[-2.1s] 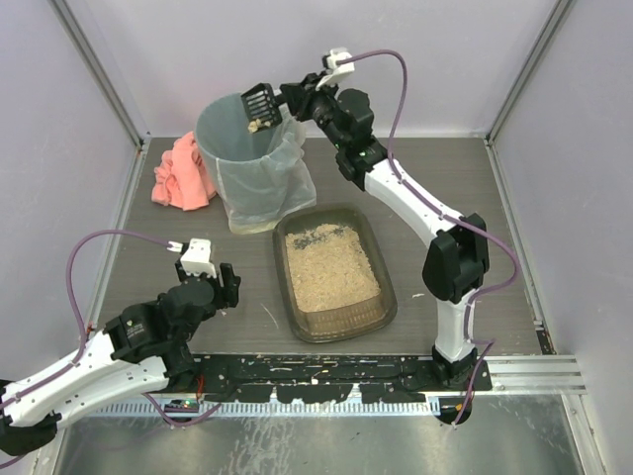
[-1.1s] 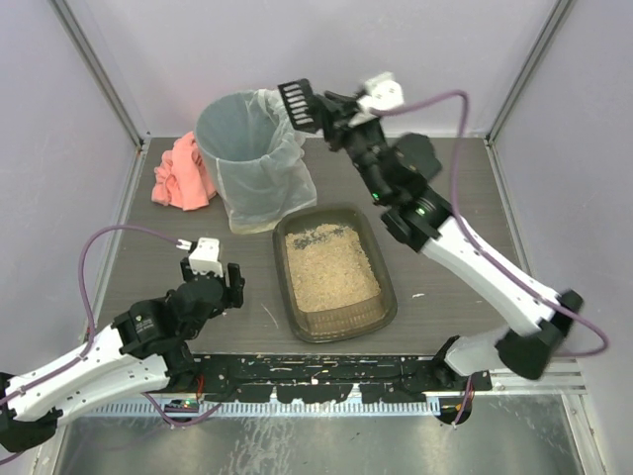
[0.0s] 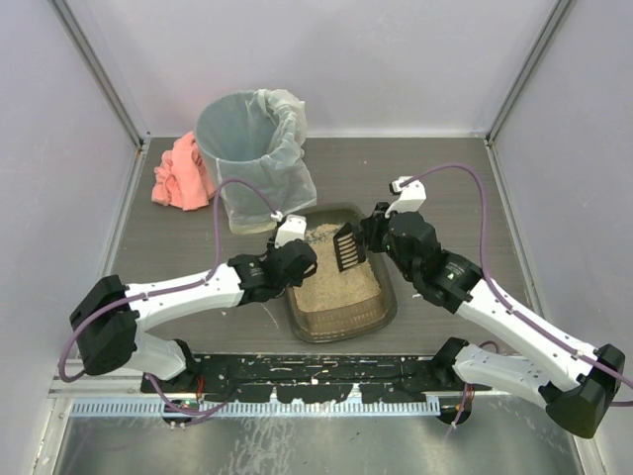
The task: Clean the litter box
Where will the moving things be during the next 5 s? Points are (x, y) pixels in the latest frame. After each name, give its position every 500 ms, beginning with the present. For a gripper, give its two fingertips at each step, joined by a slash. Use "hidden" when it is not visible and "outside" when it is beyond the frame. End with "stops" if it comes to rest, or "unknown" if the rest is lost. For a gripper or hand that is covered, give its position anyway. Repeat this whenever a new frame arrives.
black slotted litter scoop: (352, 244) (348, 245) (346, 248) (340, 257) (331, 267) (322, 271) (318, 277) (320, 283) (323, 283) (326, 277) (335, 272)
robot's left gripper: (284, 266)/(297, 268) (276, 264)/(295, 266) (283, 267)/(290, 268) (281, 265)/(299, 270) (277, 275)/(291, 278) (282, 289)/(291, 291) (279, 288)/(286, 290) (280, 288)/(287, 289) (278, 285)/(293, 289) (262, 277)/(285, 282) (241, 272)/(267, 276)
robot's right gripper: (364, 221)/(370, 221) (360, 222)/(366, 222) (360, 224)/(365, 223) (351, 232)/(356, 232) (342, 242)/(347, 242) (333, 248)/(338, 249) (334, 257)/(338, 260) (343, 271)/(345, 274) (349, 269)/(352, 272) (355, 266)/(357, 269) (367, 263)/(370, 266)

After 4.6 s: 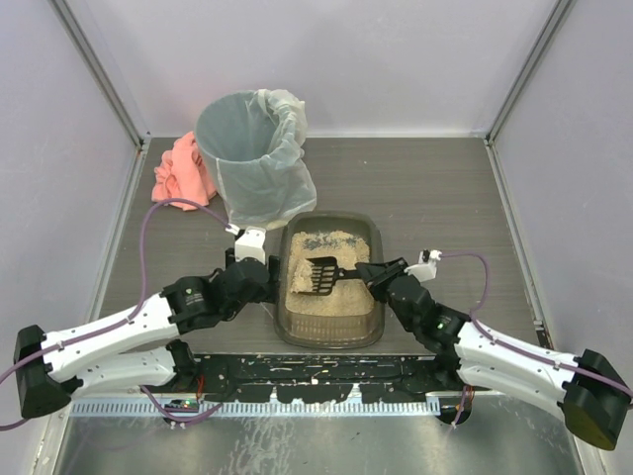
black slotted litter scoop: (326, 275) (338, 270) (346, 254) (348, 255) (350, 256) (353, 253) (350, 252) (347, 251) (347, 246) (347, 238) (332, 185)
robot's left gripper: (254, 275)/(278, 280) (238, 273)/(264, 277) (235, 274)/(260, 278) (232, 275)/(257, 279) (232, 275)/(258, 279) (233, 276)/(258, 280) (232, 278)/(258, 282) (230, 279)/(256, 283) (223, 279)/(252, 284) (216, 276)/(249, 282) (210, 275)/(248, 281)
robot's right gripper: (357, 265)/(359, 268) (373, 260)/(375, 263) (384, 245)/(385, 248) (386, 249)/(386, 252) (389, 248)/(389, 251) (390, 244)/(390, 247) (386, 244)/(386, 247) (385, 241)/(385, 244) (382, 237)/(382, 240) (384, 231)/(384, 234) (386, 177)/(386, 181)

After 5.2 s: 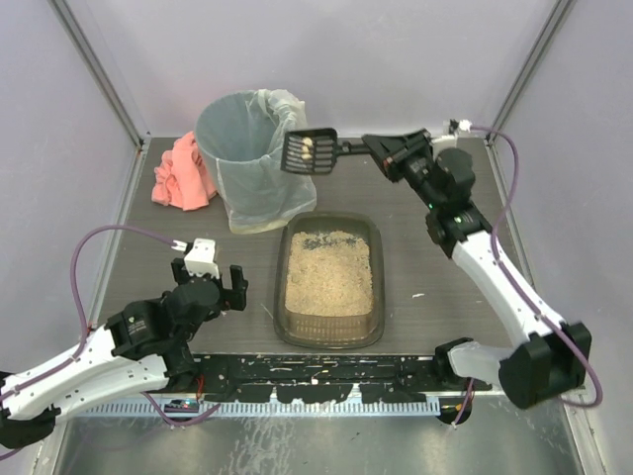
black slotted litter scoop: (321, 150) (288, 122) (263, 113) (257, 105) (336, 147) (359, 219) (358, 246) (349, 259) (350, 270) (356, 276) (362, 279)
robot's left gripper: (209, 276)/(246, 281) (209, 275)/(246, 280) (208, 276)/(246, 280) (209, 276)/(246, 281) (222, 275)/(259, 282) (252, 277)/(281, 285) (275, 285)/(297, 293) (272, 292)/(291, 299) (274, 302)/(289, 308) (274, 308)/(288, 314) (279, 310)/(289, 315)
robot's right gripper: (365, 138)/(366, 142) (312, 88)/(315, 90) (267, 87)/(272, 84) (248, 90)/(254, 85) (362, 136)/(369, 134) (368, 205)/(374, 204) (350, 216)/(356, 214) (339, 220)/(345, 219) (340, 238)/(345, 237) (353, 245)/(359, 244) (355, 241)/(361, 241)

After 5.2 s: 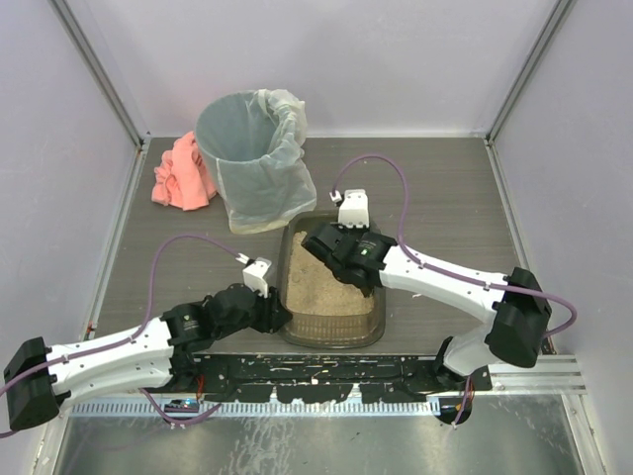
black slotted litter scoop: (364, 279) (366, 278) (366, 278) (365, 278) (363, 278) (354, 277) (344, 276) (338, 275) (334, 275) (333, 279) (336, 280)
dark litter box with beige litter: (331, 279) (333, 278) (336, 277) (338, 276) (340, 274) stops
robot's left gripper: (280, 310)/(290, 314) (282, 309)/(291, 313) (285, 308)/(295, 312) (288, 307)/(298, 311) (291, 306)/(301, 311) (296, 305)/(306, 309) (297, 304)/(307, 309) (299, 304)/(309, 309) (297, 303)/(309, 308) (281, 298)/(308, 310) (266, 295)/(295, 306)
robot's right gripper: (356, 240)/(362, 240) (356, 241)/(362, 241) (350, 244)/(357, 244) (349, 244)/(356, 243) (347, 242)/(354, 242) (337, 245)/(343, 246) (351, 254)/(357, 256) (349, 260)/(354, 262) (351, 258)/(355, 260) (353, 267)/(356, 269) (360, 268)/(363, 270)

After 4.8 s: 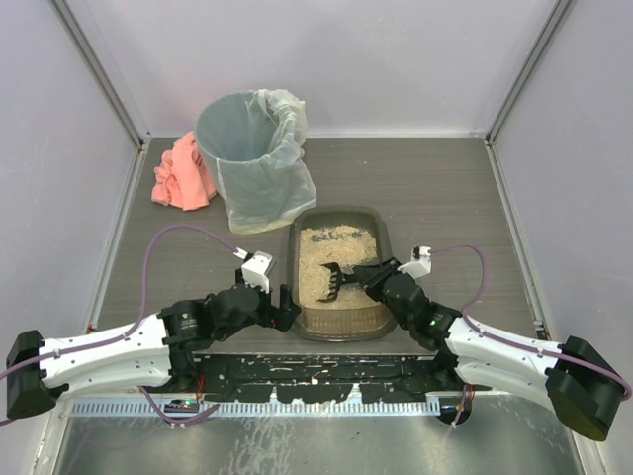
black slotted litter scoop: (334, 280) (337, 277) (342, 270) (354, 260) (354, 253) (358, 249) (361, 248) (359, 249) (357, 249) stops
robot's left gripper: (270, 295)/(299, 307) (263, 296)/(293, 307) (255, 294)/(284, 306) stops
robot's right gripper: (356, 268)/(359, 271) (364, 266)/(366, 269) (374, 261)/(376, 264) (390, 253)/(390, 257) (388, 250)/(388, 253) (398, 245)/(397, 248) (400, 245)/(399, 248) (395, 244)/(395, 248) (397, 241)/(396, 245) (395, 240)/(394, 243) (393, 237)/(393, 240)

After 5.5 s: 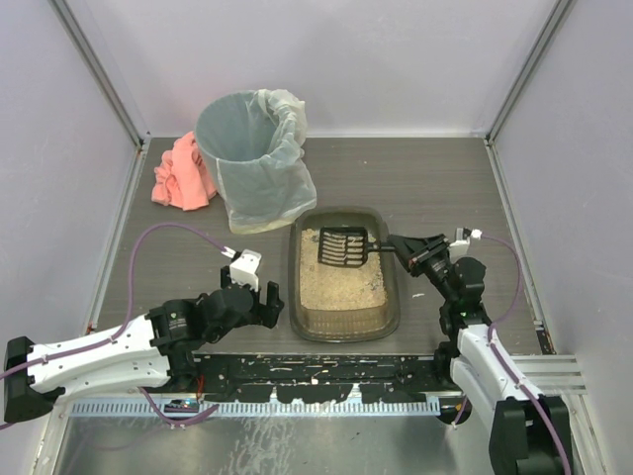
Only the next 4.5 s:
black slotted litter scoop: (352, 247) (356, 245) (346, 248) (333, 252) (328, 258) (335, 265) (342, 253) (352, 252) (357, 252) (358, 250)
robot's left gripper: (253, 291)/(282, 302) (256, 291)/(283, 300) (266, 275)/(291, 280) (289, 280)/(300, 282) (293, 280)/(299, 282) (266, 270)/(292, 275) (236, 268)/(265, 273) (222, 273)/(251, 277) stops
robot's right gripper: (391, 236)/(391, 239) (394, 224)/(397, 226) (363, 223)/(368, 225) (342, 229)/(348, 230) (342, 240)/(347, 242) (356, 251)/(360, 254) (372, 242)/(374, 245) (395, 248)/(396, 251) (395, 245)/(395, 248) (393, 242)/(393, 245)

